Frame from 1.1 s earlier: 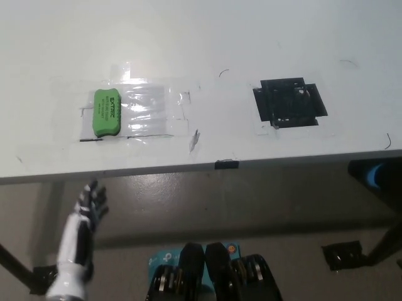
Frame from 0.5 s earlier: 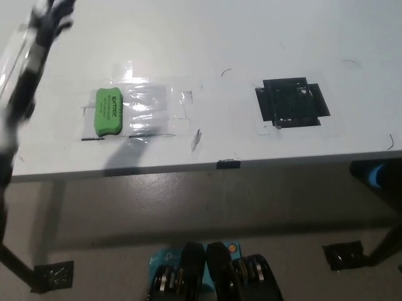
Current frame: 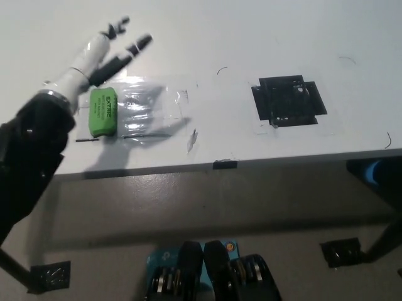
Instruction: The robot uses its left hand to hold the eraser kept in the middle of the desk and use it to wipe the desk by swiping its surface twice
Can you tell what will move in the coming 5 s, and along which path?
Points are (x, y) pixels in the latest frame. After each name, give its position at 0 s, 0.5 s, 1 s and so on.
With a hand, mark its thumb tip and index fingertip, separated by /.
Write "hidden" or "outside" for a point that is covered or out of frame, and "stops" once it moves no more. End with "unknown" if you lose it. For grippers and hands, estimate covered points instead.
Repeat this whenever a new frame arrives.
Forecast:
green whiteboard eraser: (106, 112) (103, 111) (102, 110) (125, 112) (159, 116) (170, 117) (175, 116) (198, 118) (248, 127) (274, 133) (265, 130)
left robot hand: (150, 37)/(128, 19) (150, 106)/(122, 79) (137, 135)/(106, 99) (157, 137)/(123, 103) (187, 142)/(156, 106) (194, 147)/(169, 105) (202, 144)/(174, 103) (228, 145)/(196, 106) (277, 157)/(246, 115) (301, 166)/(273, 121) (291, 163)/(264, 117)

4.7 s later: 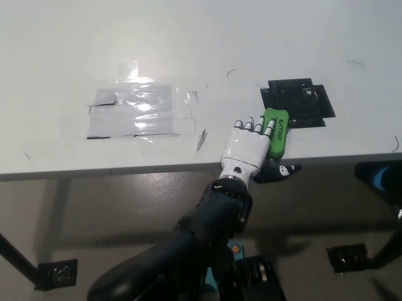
green whiteboard eraser: (274, 133) (259, 128) (217, 121) (187, 119) (144, 120) (112, 124) (86, 130) (57, 143) (46, 148) (49, 147) (51, 147)
left robot hand: (301, 166)/(273, 120) (283, 161)/(258, 115) (244, 151)/(216, 108) (213, 149)/(181, 108) (169, 149)/(135, 111) (138, 152)/(103, 115) (113, 157)/(76, 121) (82, 165)/(42, 136) (68, 119)/(31, 94) (52, 63)/(15, 32) (86, 123)/(56, 78)

